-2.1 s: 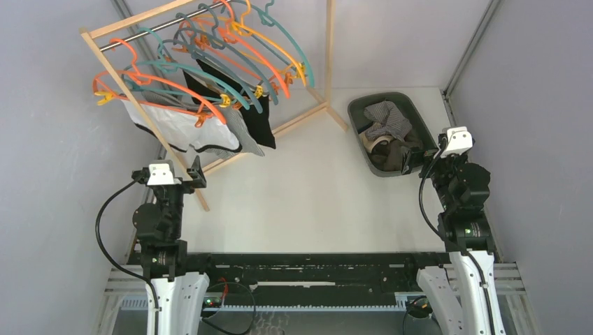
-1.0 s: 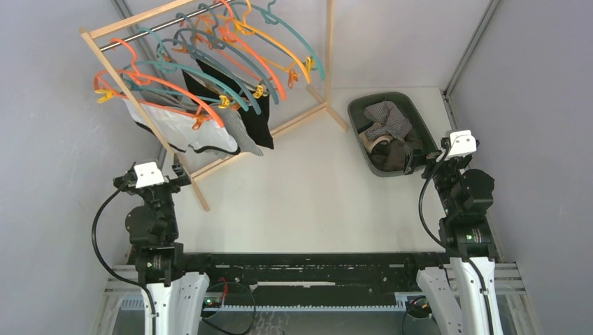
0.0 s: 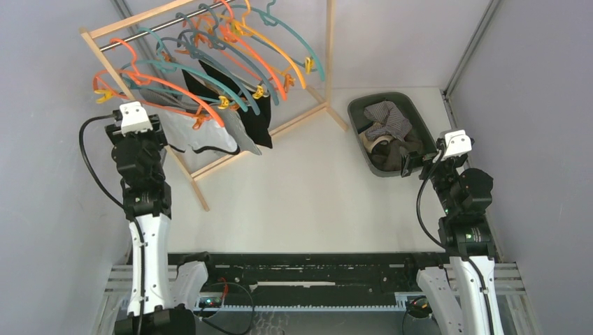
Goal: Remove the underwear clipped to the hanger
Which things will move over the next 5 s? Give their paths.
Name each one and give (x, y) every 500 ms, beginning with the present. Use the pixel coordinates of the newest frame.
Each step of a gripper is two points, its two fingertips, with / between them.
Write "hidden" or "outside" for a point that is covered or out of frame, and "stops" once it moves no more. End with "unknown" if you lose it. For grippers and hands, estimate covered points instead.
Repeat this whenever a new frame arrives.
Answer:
orange clip hanger: (155, 92) (152, 86) (164, 75) (160, 77) (157, 80) (160, 76) (151, 73) (154, 71) (163, 71) (168, 65) (171, 69)
white underwear with black trim: (183, 129) (180, 123) (190, 115) (182, 111) (177, 120) (181, 111) (174, 114) (176, 109) (183, 111) (183, 101) (184, 112)
robot's left gripper: (124, 128)/(149, 122) (139, 104)/(154, 103) (145, 93)/(159, 94) (135, 91)/(160, 91) (146, 89)/(176, 88) (165, 80)/(189, 74) (172, 76)/(188, 72) (182, 71)/(187, 70) (183, 79)/(185, 78) stops
robot's right gripper: (401, 147)/(436, 138) (400, 147)/(434, 138) (398, 148)/(433, 138) (397, 148)/(431, 138) (396, 149)/(430, 138) (395, 149)/(429, 138) (394, 149)/(427, 138) (393, 150)/(426, 138) (392, 150)/(425, 139) stops

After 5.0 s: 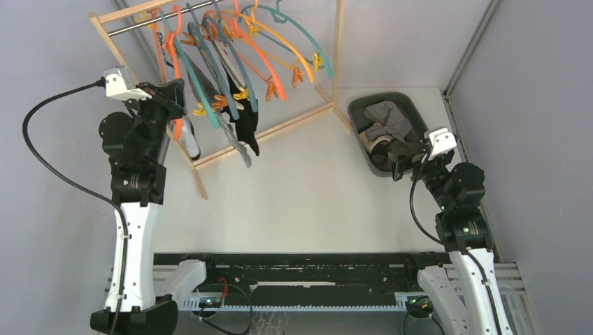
orange clip hanger: (171, 69) (170, 85) (169, 101) (171, 125) (176, 162) (184, 172) (194, 172) (206, 175) (225, 186) (245, 174) (267, 170)
white underwear with black trim: (184, 114) (186, 130) (188, 147) (190, 166) (193, 190) (200, 196) (209, 196) (219, 198) (236, 206) (245, 197) (264, 201)
robot's left gripper: (179, 80)/(180, 79) (180, 88)/(181, 88) (174, 104)/(175, 103) (174, 139)/(175, 139) (180, 174)/(181, 174) (182, 191)/(183, 191) (176, 178)/(177, 178) (204, 205)/(205, 206) (212, 213)/(213, 214) (226, 189)/(227, 189) (246, 181)/(246, 181)
robot's right gripper: (389, 152)/(421, 139) (389, 152)/(421, 139) (388, 153)/(420, 139) (385, 153)/(416, 140) (383, 155)/(413, 141) (381, 156)/(410, 141) (380, 157)/(409, 142) (375, 161)/(403, 144) (363, 172)/(386, 151) (351, 185)/(366, 155) (342, 179)/(351, 142)

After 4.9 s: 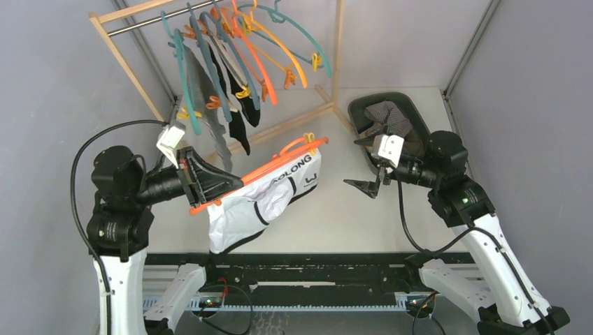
orange clip hanger: (265, 169) (288, 178) (295, 183) (312, 182) (315, 188) (317, 192) (317, 192) (319, 190) (321, 187) (321, 184) (321, 182)
white underwear with black trim: (262, 200) (279, 209) (289, 216) (301, 217) (307, 219) (311, 219) (312, 219) (315, 220) (320, 221) (331, 226) (368, 229)
robot's left gripper: (243, 179)/(243, 180) (261, 183)/(261, 184) (269, 185)/(269, 185) (265, 166)/(268, 189) (245, 151)/(260, 166) (258, 165)/(269, 172) (263, 174)/(273, 180) (267, 181)/(272, 184) (270, 183)/(273, 184) stops
robot's right gripper: (344, 179)/(353, 143) (338, 184)/(341, 156) (337, 179)/(337, 178) (353, 182)/(354, 180) (360, 191)/(361, 189) (359, 191)/(359, 189) (359, 190)/(359, 188) (360, 189)/(360, 187) (361, 182)/(362, 180) (360, 175)/(360, 173) (361, 168)/(361, 166)

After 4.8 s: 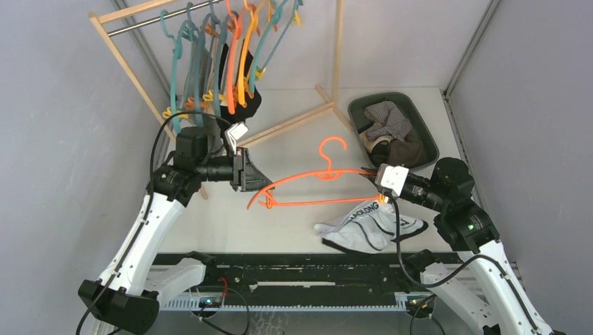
orange clip hanger: (321, 182) (321, 181) (321, 182) (318, 180) (316, 180) (315, 180) (311, 177) (304, 175) (300, 183) (296, 189) (296, 192)
white underwear with black trim: (369, 229) (365, 229) (365, 229) (364, 228) (363, 227) (363, 227) (361, 226) (353, 224) (341, 223) (330, 223) (331, 224)
robot's left gripper: (272, 185)/(274, 186) (270, 184)/(276, 187) (258, 166)/(270, 178) (254, 153)/(267, 178) (273, 167)/(279, 184) (279, 177)/(281, 184) (276, 177)/(276, 177) (265, 170)/(265, 170) (251, 174)/(251, 174) (255, 180)/(255, 180) (256, 180)/(256, 180)
robot's right gripper: (360, 169)/(361, 167) (361, 167)/(362, 165) (361, 170)/(361, 168) (356, 168)/(357, 166) (355, 168)/(356, 166) (353, 168)/(354, 166) (350, 168)/(350, 166) (345, 177)/(354, 151) (354, 161)/(365, 141) (343, 178)/(351, 165) (342, 198)/(345, 188)

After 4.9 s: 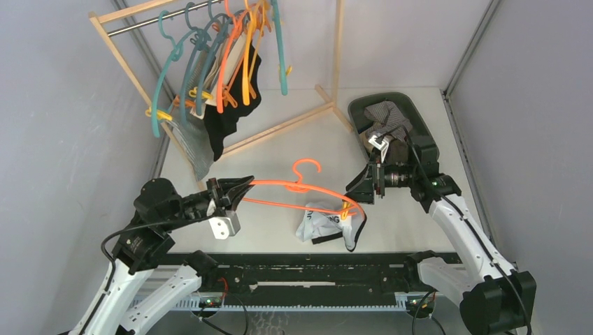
orange clip hanger: (296, 192) (296, 192) (296, 192) (296, 192) (296, 192) (295, 191) (294, 189) (292, 184) (290, 179) stops
robot's left gripper: (256, 180)/(256, 180) (256, 178)/(256, 178) (258, 177)/(258, 177) (257, 176)/(257, 176) (257, 176)/(257, 176) (257, 175)/(257, 175) (255, 172)/(255, 172) (253, 167)/(253, 167) (250, 163)/(250, 163) (249, 160)/(249, 160) (248, 158)/(248, 158)
robot's right gripper: (342, 197)/(345, 188) (342, 198)/(343, 191) (342, 200)/(342, 195) (342, 198)/(343, 194) (338, 200)/(339, 198) (338, 199)/(338, 198) (338, 199)/(338, 198) (339, 193)/(339, 192) (339, 189)/(340, 187) stops

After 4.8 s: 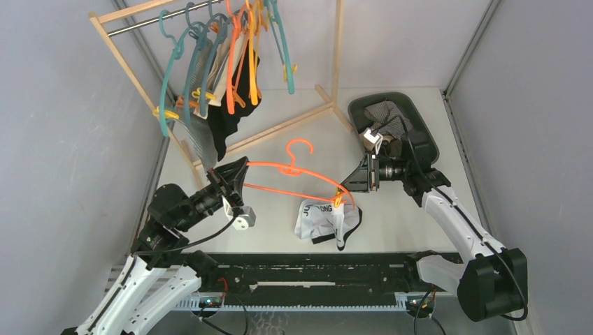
orange clip hanger: (289, 178) (288, 174) (287, 170) (286, 167) (285, 163) (284, 159) (283, 160) (285, 162) (287, 169) (289, 176) (291, 181)
robot's left gripper: (249, 160)/(249, 160) (246, 155)/(246, 155) (243, 148)/(243, 148) (243, 145)/(243, 145) (241, 144)/(241, 144) (241, 144)/(241, 144) (238, 144)/(238, 144) (242, 152)/(242, 152) (247, 162)/(247, 162) (248, 164)/(248, 164) (247, 166)/(251, 174)
robot's right gripper: (338, 188)/(339, 186) (338, 184)/(338, 182) (337, 170)/(338, 169) (337, 167)/(338, 165) (337, 166)/(338, 164) (337, 166)/(339, 162) (342, 159)/(348, 146) (351, 158)/(357, 136) (331, 176)/(336, 158) (331, 180)/(332, 174) (334, 180)/(334, 178)

